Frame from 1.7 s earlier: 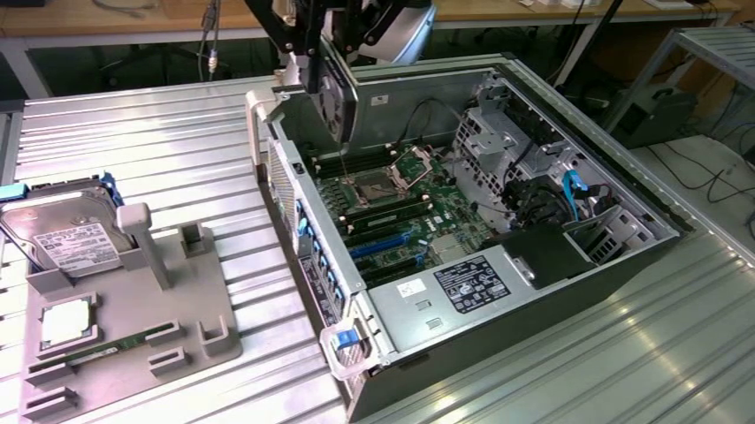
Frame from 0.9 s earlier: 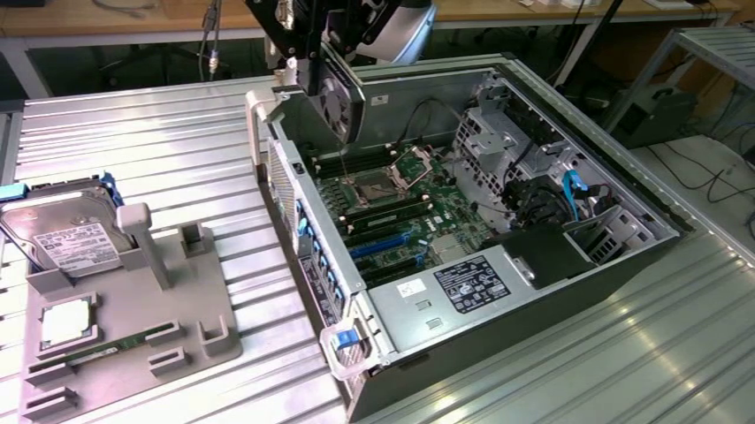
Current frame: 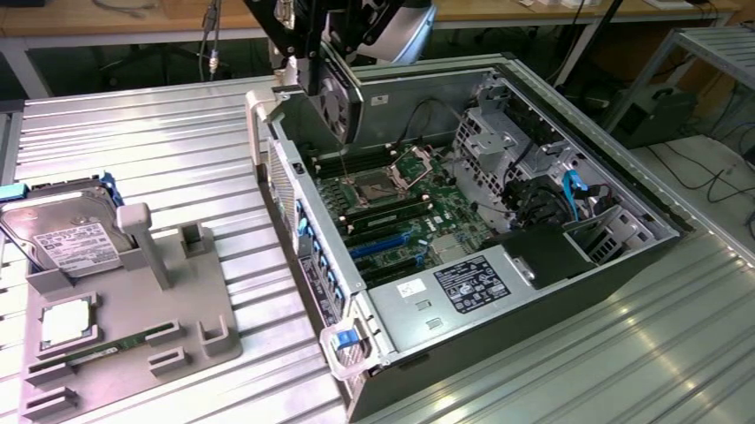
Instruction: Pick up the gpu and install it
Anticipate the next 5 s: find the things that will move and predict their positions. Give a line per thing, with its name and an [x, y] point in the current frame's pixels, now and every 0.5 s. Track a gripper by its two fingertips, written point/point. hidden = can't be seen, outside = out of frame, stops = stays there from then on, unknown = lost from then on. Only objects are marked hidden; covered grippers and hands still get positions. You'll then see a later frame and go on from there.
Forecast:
graphics card with black fan: [333, 88] [341, 87] [349, 85] [359, 83] [365, 82] [365, 82] [366, 82] [386, 78] [412, 74] [432, 71] [448, 68]
gripper: [331, 84]/[312, 87] [336, 83]/[316, 86] [353, 80]/[335, 83] [362, 79]/[344, 82] [363, 79]/[344, 81] [363, 79]/[344, 81] [364, 79]/[346, 81] [381, 77]/[363, 79] [408, 74]/[391, 76] [430, 71]/[414, 73] [457, 68]/[442, 70]

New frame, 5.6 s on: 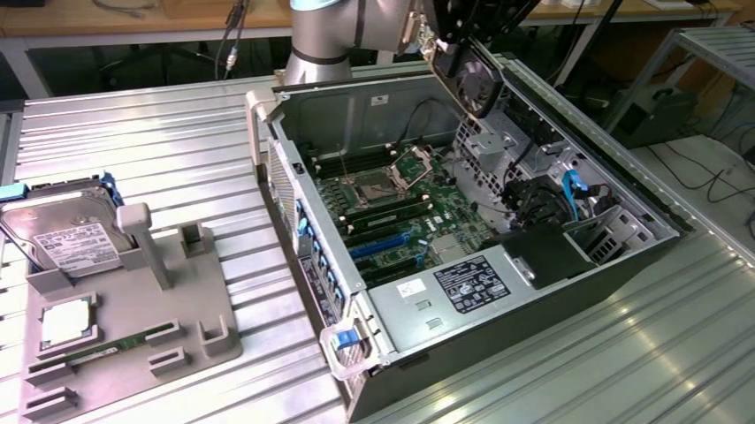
graphics card with black fan: [458, 66] [458, 66] [458, 66] [458, 66] [457, 65] [454, 64] [451, 62] [449, 61] [446, 61] stops

